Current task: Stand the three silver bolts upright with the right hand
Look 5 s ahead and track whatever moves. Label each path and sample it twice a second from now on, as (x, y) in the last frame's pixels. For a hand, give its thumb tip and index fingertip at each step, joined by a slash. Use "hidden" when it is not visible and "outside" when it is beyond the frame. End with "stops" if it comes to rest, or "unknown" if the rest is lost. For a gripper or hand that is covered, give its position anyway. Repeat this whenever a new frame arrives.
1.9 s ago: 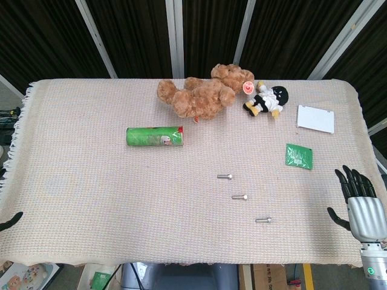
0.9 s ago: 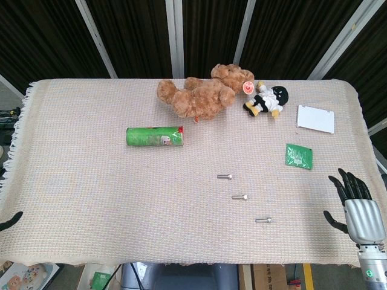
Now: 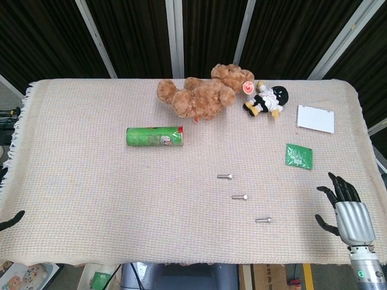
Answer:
right hand: (316, 216)/(317, 188) (294, 214)/(293, 190) (264, 198)/(261, 175) (233, 182)/(232, 163) (223, 180)/(223, 166) (220, 180)/(220, 169) (220, 178)/(220, 171) (220, 177)/(221, 173) (219, 178)/(220, 175) (218, 179)/(218, 176) (218, 175)/(219, 171)

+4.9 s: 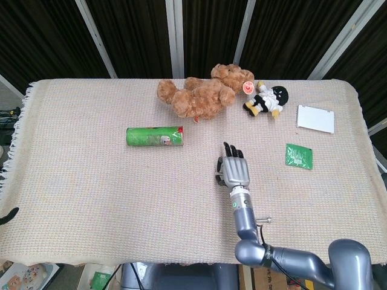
right hand: (217, 175)/(218, 172) (219, 174)/(221, 170) (220, 172)/(222, 168) (221, 171)/(223, 167) (222, 170)/(223, 166) (221, 171)/(222, 159) (228, 175)/(228, 150) (245, 188)/(244, 162) (247, 200)/(245, 180) (241, 201)/(240, 186) (239, 201)/(239, 190)

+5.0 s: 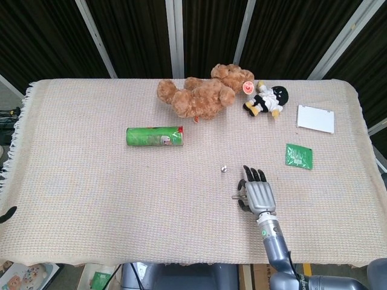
silver bolt: (240, 197) (240, 197) (240, 197) (240, 197) (240, 197) (238, 199) (237, 198) (237, 195) (238, 191) (240, 186) (243, 181)
right hand: (239, 201)/(239, 190) (236, 202)/(235, 192) (236, 201)/(236, 195) (236, 199)/(237, 195) (237, 199)/(238, 196) (235, 201)/(236, 197) (234, 200)/(235, 196) (234, 197)/(235, 193) (235, 193)/(236, 189) (237, 188)/(239, 184) (241, 182)/(242, 178)

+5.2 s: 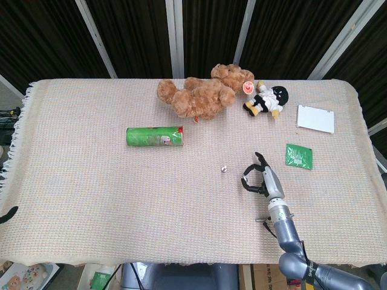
right hand: (242, 179)/(244, 175) (242, 180)/(244, 176) (243, 179)/(245, 176) (243, 181)/(246, 176) (243, 181)/(246, 176) (243, 182)/(244, 178) (242, 184)/(244, 178) (241, 185)/(242, 173) (248, 180)/(249, 162) (271, 184)/(272, 164) (274, 215)/(272, 200)

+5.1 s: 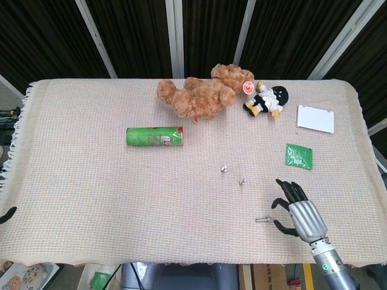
right hand: (275, 221)/(272, 207) (267, 227)/(264, 214) (262, 224)/(260, 214) (261, 224)/(259, 216) (261, 225)/(259, 218) (261, 224)/(260, 219) (261, 224)/(260, 220) (259, 224)/(258, 221) (258, 221)/(258, 216) (259, 217)/(259, 213) (261, 215)/(262, 211)

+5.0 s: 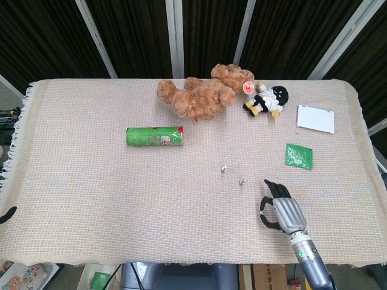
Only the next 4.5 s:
left hand: (16, 207)/(0, 166) (16, 207)/(0, 166) (16, 207)/(0, 166) (16, 207)/(0, 166) (16, 207)/(0, 166) (16, 207)/(0, 166) (16, 207)/(0, 166) (16, 208)/(0, 167) (17, 212)/(0, 170) (18, 215)/(0, 173)
right hand: (261, 215)/(262, 211) (262, 214)/(262, 210) (263, 214)/(264, 210) (265, 214)/(265, 209) (265, 215)/(265, 210) (266, 216)/(264, 205) (281, 209)/(278, 187) (302, 206)/(298, 177) (318, 213)/(314, 181) (327, 214)/(327, 179)

